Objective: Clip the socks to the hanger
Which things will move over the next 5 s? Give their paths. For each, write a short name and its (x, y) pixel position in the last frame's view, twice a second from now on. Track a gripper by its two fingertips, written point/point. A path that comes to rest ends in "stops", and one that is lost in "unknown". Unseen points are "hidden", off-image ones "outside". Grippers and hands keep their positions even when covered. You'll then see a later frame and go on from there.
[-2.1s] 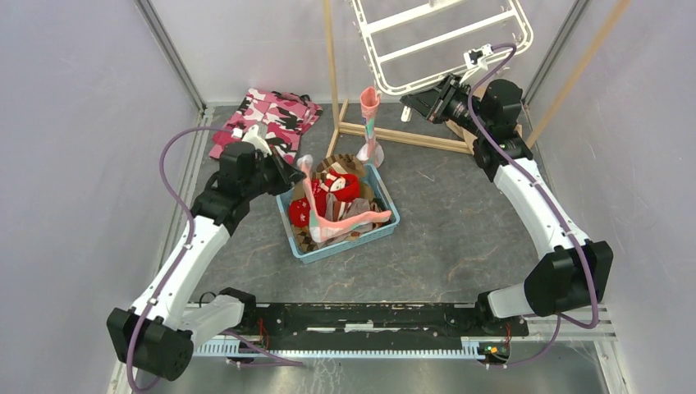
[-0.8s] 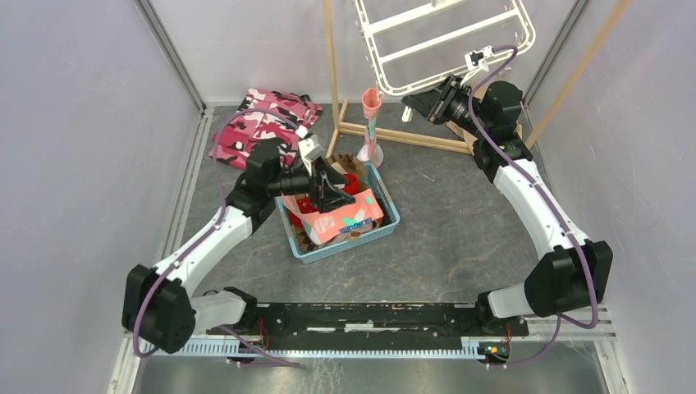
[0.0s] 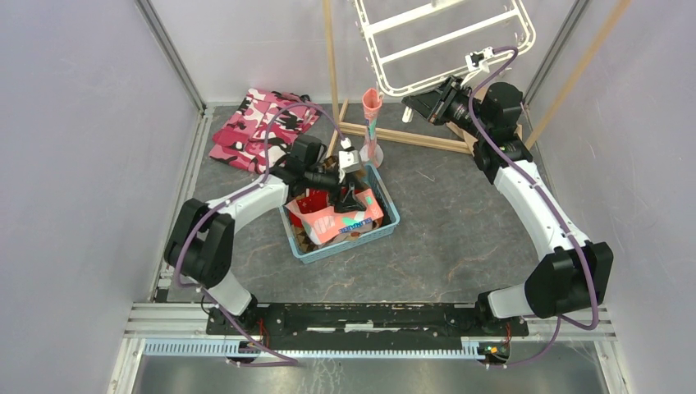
pink patterned sock: (337, 218) (337, 218) (340, 208) (348, 195) (358, 185) (366, 180) (368, 176) (371, 174) (374, 173) stops
robot's left gripper: (364, 190)/(366, 208) (370, 200)/(370, 200) (368, 191)/(368, 191) (377, 163)/(377, 163) (388, 140)/(388, 140) (394, 132)/(394, 132) (396, 125)/(396, 125) (398, 121)/(398, 121) stops

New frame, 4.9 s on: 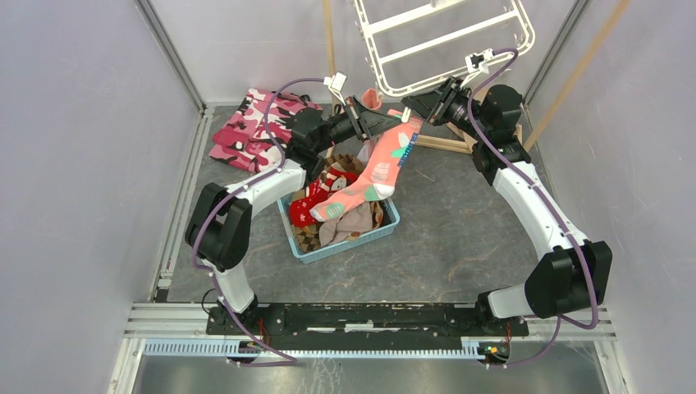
pink patterned sock: (376, 173) (377, 171) (378, 170) (380, 169) (381, 164) (381, 168) (397, 149) (404, 141) (398, 145) (395, 146) (391, 151)
robot's left gripper: (401, 120)/(401, 120) (403, 116)/(403, 116) (402, 116)/(403, 115) (394, 121)/(398, 118) (361, 147)/(370, 160) (369, 183)/(380, 198) (387, 177)/(387, 177) (418, 147)/(421, 149) (395, 165)/(408, 175) (317, 153)/(341, 160) (323, 172)/(330, 171)
robot's right gripper: (405, 99)/(407, 99) (406, 100)/(408, 100) (402, 103)/(409, 103) (400, 109)/(418, 107) (422, 135)/(446, 126) (421, 167)/(445, 158) (423, 167)/(446, 158) (425, 167)/(450, 159) (427, 169)/(453, 161) (418, 170)/(441, 157) (410, 172)/(431, 158)

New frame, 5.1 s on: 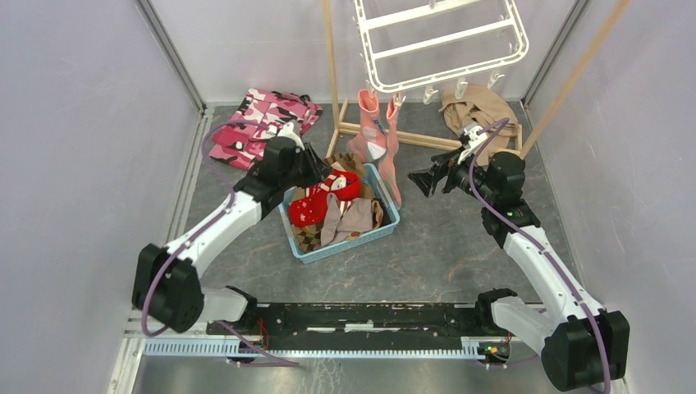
pink patterned sock: (390, 151) (403, 145) stops
red sock: (338, 188) (338, 188) (338, 188) (338, 188) (337, 188) (331, 188) (331, 189) (358, 184) (362, 186) (364, 194) (368, 201)
pink patterned sock: (368, 128) (377, 133) stops
robot's left gripper: (326, 171)/(331, 169) (332, 172)/(342, 166) (321, 174)/(333, 167) (324, 171)/(335, 164) (333, 170)/(334, 170) (331, 163)/(331, 163) (341, 159)/(341, 159) (361, 154)/(361, 154) (366, 161)/(366, 161) (366, 158)/(367, 172) (358, 162)/(362, 187)
robot's right gripper: (409, 173)/(431, 158) (407, 174)/(428, 158) (407, 174)/(428, 158) (406, 174)/(427, 159) (406, 175)/(427, 159) (405, 174)/(426, 159) (392, 175)/(408, 151) (380, 177)/(390, 138) (368, 185)/(372, 155) (371, 170)/(371, 170) (375, 177)/(375, 177)

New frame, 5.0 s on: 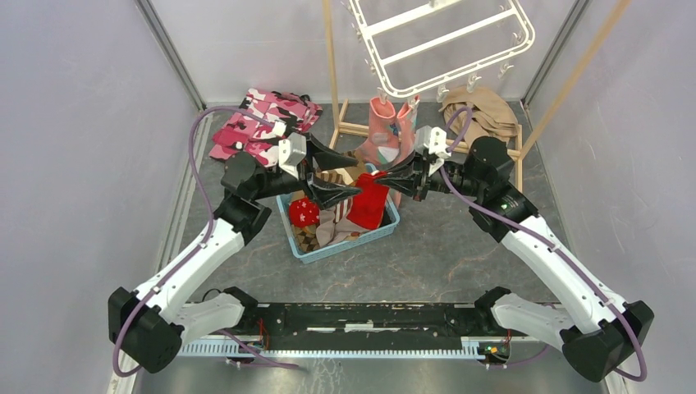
red sock: (369, 201) (367, 198) (361, 195) (361, 192) (360, 190) (358, 190) (357, 190) (357, 186) (360, 182) (363, 178) (365, 174)
robot's left gripper: (358, 162)/(362, 187) (362, 163)/(364, 183) (363, 159)/(364, 175) (365, 165)/(365, 165) (362, 163)/(362, 163) (362, 168)/(362, 168) (364, 169)/(364, 169) (365, 163)/(365, 163) (368, 160)/(368, 160) (371, 154)/(371, 154) (373, 152)/(373, 152)
robot's right gripper: (374, 177)/(375, 177) (373, 174)/(373, 174) (371, 169)/(371, 169) (371, 169)/(371, 169) (408, 157)/(422, 134) (434, 138)/(452, 117) (441, 120)/(459, 98) (440, 105)/(456, 85) (438, 100)/(451, 83) (431, 99)/(442, 83) (427, 93)/(436, 77)

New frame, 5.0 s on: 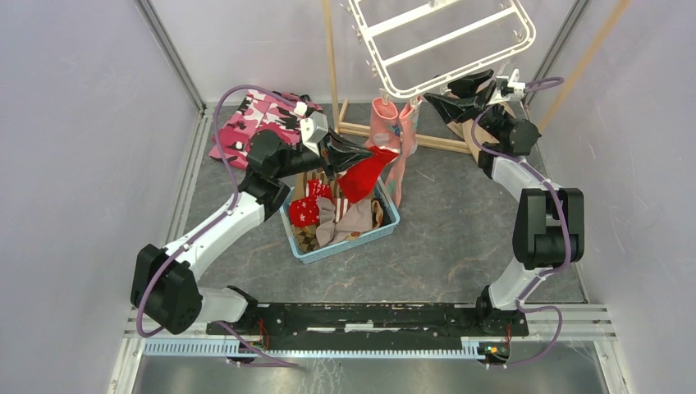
pink patterned sock: (405, 147) (405, 147) (405, 147) (401, 146) (398, 146) (396, 146) (394, 146) stops
pink patterned sock: (382, 134) (382, 134) (382, 134) (378, 132) (375, 131) (375, 130) (373, 129) (371, 128) (370, 128) (369, 127) (365, 125)
robot's right gripper: (426, 93)/(436, 77) (426, 93)/(435, 78) (428, 94)/(437, 78) (430, 95)/(438, 79) (429, 96)/(438, 81) (425, 98)/(434, 82) (418, 99)/(427, 81) (418, 100)/(426, 83) (418, 98)/(425, 85) (420, 95)/(424, 87) (417, 93)/(419, 88)

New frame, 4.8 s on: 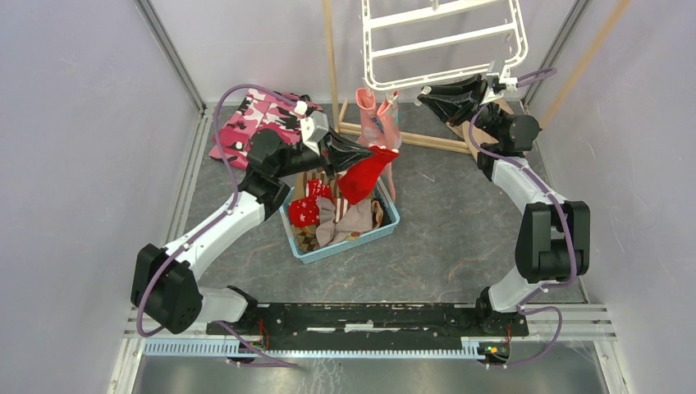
red sock: (365, 174) (375, 160) (378, 151) (387, 150) (393, 145) (394, 138) stops
pink patterned sock: (369, 126) (359, 124) (358, 125) (360, 125) (357, 124) stops
white clip hanger: (443, 37) (429, 35) (424, 36) (423, 36) (422, 36) stops
robot's left gripper: (373, 151)/(373, 151) (384, 136)/(384, 136) (385, 124)/(385, 124) (395, 124)/(395, 124) (399, 117)/(399, 117) (399, 109)/(399, 109) (396, 110)/(396, 110) stops
robot's right gripper: (419, 94)/(422, 88) (413, 91)/(416, 87) (411, 89)/(414, 88) (412, 90)/(415, 89) (409, 90)/(412, 88) (408, 90)/(410, 88) stops

